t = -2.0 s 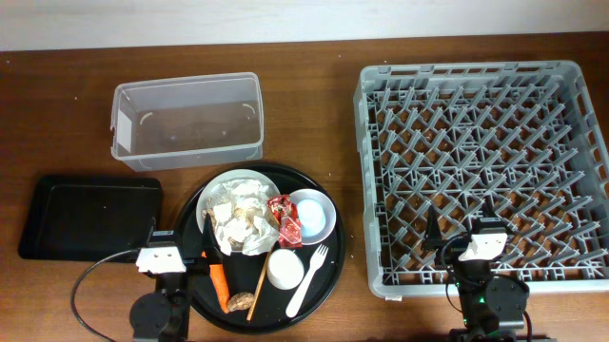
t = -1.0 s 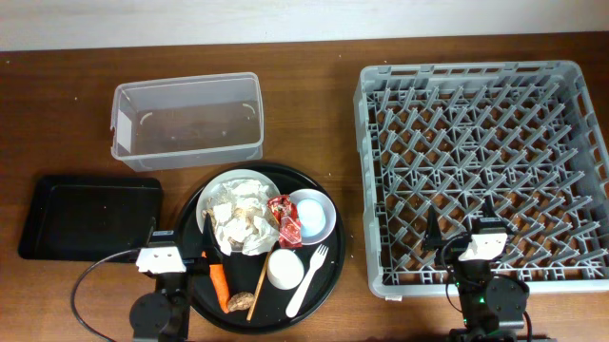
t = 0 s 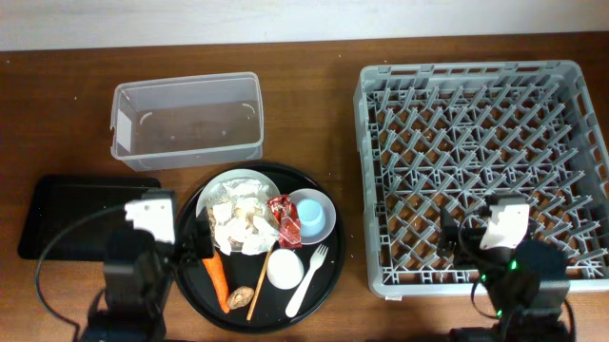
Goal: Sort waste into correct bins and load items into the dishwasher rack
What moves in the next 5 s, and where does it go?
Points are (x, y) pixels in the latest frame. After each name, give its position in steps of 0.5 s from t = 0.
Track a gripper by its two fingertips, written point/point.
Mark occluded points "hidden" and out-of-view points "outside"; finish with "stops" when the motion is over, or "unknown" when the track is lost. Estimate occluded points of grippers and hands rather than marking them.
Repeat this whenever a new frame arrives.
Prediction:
crumpled white napkin: (225, 211) (225, 211) (219, 203) (205, 178) (194, 139) hidden (191, 149) stops
crumpled white napkin: (246, 197) (246, 197) (246, 197) (246, 197) (246, 197) (246, 197) (246, 197) (220, 121) hidden (205, 128) (205, 128)
robot's left gripper: (149, 213)/(204, 210) (192, 212)/(239, 212) (220, 235)/(230, 234) (211, 176)/(211, 176) (190, 124)/(225, 123) (225, 185)/(260, 186) (240, 201)/(240, 201) (211, 109)/(211, 109) (207, 136)/(252, 136) (266, 201)/(291, 200) (256, 210)/(283, 205)
robot's right gripper: (443, 209)/(497, 207) (432, 208)/(484, 205) (429, 210)/(479, 207) stops

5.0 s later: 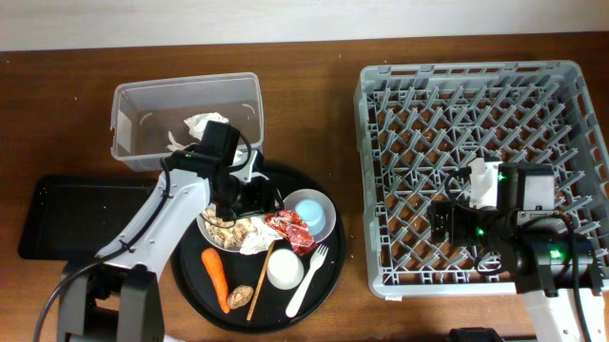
crumpled white napkin: (259, 236) (259, 236) (259, 236) (259, 236) (258, 226) (237, 174) (229, 144) (239, 146) stops
red wrapper: (292, 230) (293, 222) (252, 156) (235, 130) (235, 130) (235, 128) (234, 126) stops
robot's left gripper: (256, 210)/(283, 205) (278, 217)/(278, 217) (190, 112)/(207, 108) (233, 210)/(271, 207) (264, 221)/(264, 221) (217, 112)/(217, 112) (193, 136)/(237, 127) (214, 203)/(262, 199) (123, 243)/(168, 213) (118, 246)/(163, 214) (118, 244)/(163, 213)
robot's right gripper: (429, 211)/(479, 208) (429, 211)/(479, 208) (429, 212)/(479, 208) (429, 211)/(479, 208) (429, 211)/(479, 208) (429, 211)/(479, 208) (429, 211)/(479, 208) (427, 214)/(477, 210) (361, 206)/(404, 191) (287, 218)/(327, 199) (296, 217)/(321, 205)

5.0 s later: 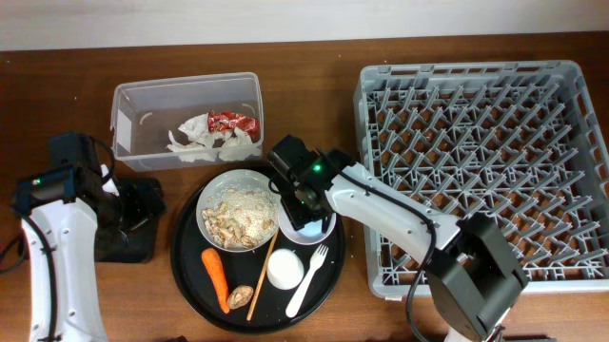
light blue cup: (308, 219) (470, 161) (505, 187) (540, 213) (562, 229) stops
white cup: (285, 269) (285, 269) (285, 269) (285, 269) (285, 269) (285, 269) (285, 269) (343, 251) (441, 222) (539, 193) (578, 181)
robot's right gripper: (296, 217)/(321, 205) (464, 147)/(500, 156) (555, 177)/(587, 198) (579, 205)/(601, 230) (537, 182)/(566, 213) (312, 238)/(342, 212) (270, 278)/(295, 251) (291, 199)/(319, 182) (580, 129)/outside (575, 149)/outside (416, 137)/(460, 136)

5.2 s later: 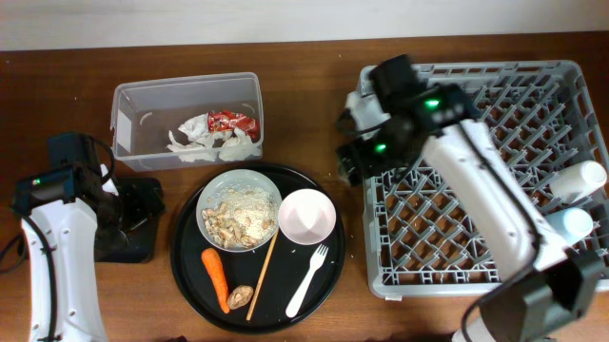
pink bowl: (307, 217) (307, 217) (346, 134) (551, 71) (569, 89) (534, 103) (513, 112) (504, 116) (499, 118) stops
white plastic fork: (307, 280) (307, 280) (311, 283) (311, 283) (311, 283) (311, 283) (311, 283) (311, 283) (308, 281) (299, 276) (318, 254)
grey plate: (239, 210) (239, 210) (239, 210) (239, 210) (239, 210) (239, 210) (239, 210) (239, 210) (234, 209) (222, 208) (215, 215)
rice and peanut shell scraps: (237, 219) (237, 219) (237, 219) (237, 219) (237, 219) (237, 219) (237, 219) (237, 219) (232, 218) (221, 217) (214, 222)
round black tray: (258, 247) (258, 247) (258, 247) (258, 247) (258, 247) (258, 247) (258, 247) (258, 247) (254, 246) (243, 244) (240, 247)
orange carrot: (217, 278) (217, 278) (217, 278) (217, 278) (217, 278) (217, 278) (217, 278) (217, 278) (213, 278) (202, 277) (205, 285)
brown walnut shell: (241, 297) (241, 297) (241, 297) (241, 297) (241, 297) (241, 297) (241, 297) (241, 297) (237, 297) (226, 295) (231, 299)
wooden chopstick: (265, 265) (265, 265) (265, 265) (265, 265) (265, 265) (265, 265) (265, 265) (265, 265) (261, 264) (251, 261) (251, 262)
robot's right gripper: (341, 174)/(379, 157) (321, 221)/(337, 212) (384, 117)/(385, 117) outside (580, 99)/(580, 99) (547, 108)/(547, 108) (489, 126)/(522, 127) (357, 175)/(401, 163) (289, 279)/(329, 275) (301, 266)/(311, 267) (308, 241)/(308, 241)

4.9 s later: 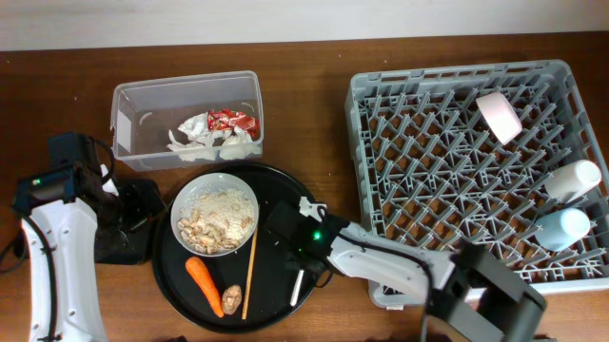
white plastic fork: (302, 268) (361, 232) (383, 246) stops
grey plate: (215, 215) (215, 215) (215, 215) (215, 215) (215, 215) (217, 220) (214, 237) stops
rice and peanut shell scraps: (214, 222) (214, 222) (214, 222) hidden (214, 222) hidden (215, 247) stops
round black tray: (240, 247) (240, 247) (240, 247) (240, 247) (240, 247) (250, 244) (255, 240) stops
orange carrot: (205, 285) (205, 285) (205, 285) (205, 285) (205, 285) (230, 292) (265, 286) stops
brown walnut shell: (231, 299) (231, 299) (231, 299) (231, 299) (231, 299) (261, 295) (294, 276) stops
wooden chopstick: (251, 262) (251, 262) (251, 262) (251, 262) (251, 262) (267, 254) (269, 242) (270, 241) (272, 240) (273, 239) (275, 237)
robot's left gripper: (117, 244)/(162, 213) (117, 244)/(162, 213) (118, 244)/(162, 212) (230, 247)/(269, 246) (252, 265)/(252, 265) (260, 264)/(260, 264) (268, 273)/(268, 273) (254, 240)/(268, 243) (262, 248)/(270, 249) (255, 250)/(267, 252) (261, 244)/(274, 247)
robot's right gripper: (305, 254)/(305, 254) (393, 203)/(393, 202) (380, 223)/(402, 215) (456, 204)/(465, 206) stops

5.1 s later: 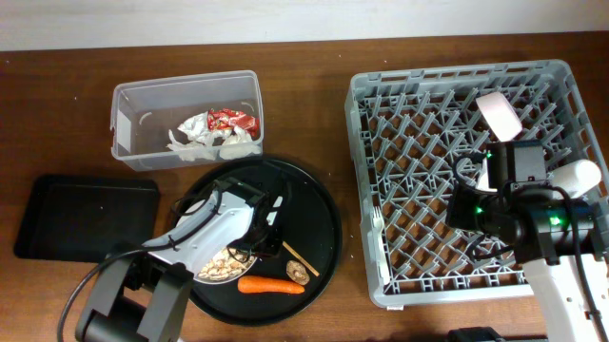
grey plate: (217, 241) (218, 242) (217, 242) (207, 237) (194, 225) (149, 212) (115, 199) (107, 189) (94, 173) (177, 191) (241, 206)
rice and peanut shell scraps: (218, 251) (219, 252) (218, 252) (207, 245) (194, 228) (149, 216) (118, 214) (110, 222) stops
robot's left gripper: (259, 250)/(272, 253) (258, 250)/(261, 251) (258, 251)/(259, 251) (244, 246)/(244, 246) (242, 235)/(242, 235) (190, 215)/(190, 215) (158, 184)/(158, 184) (133, 169)/(133, 169) (90, 157)/(90, 157) (150, 167)/(150, 167) (291, 228)/(292, 228)

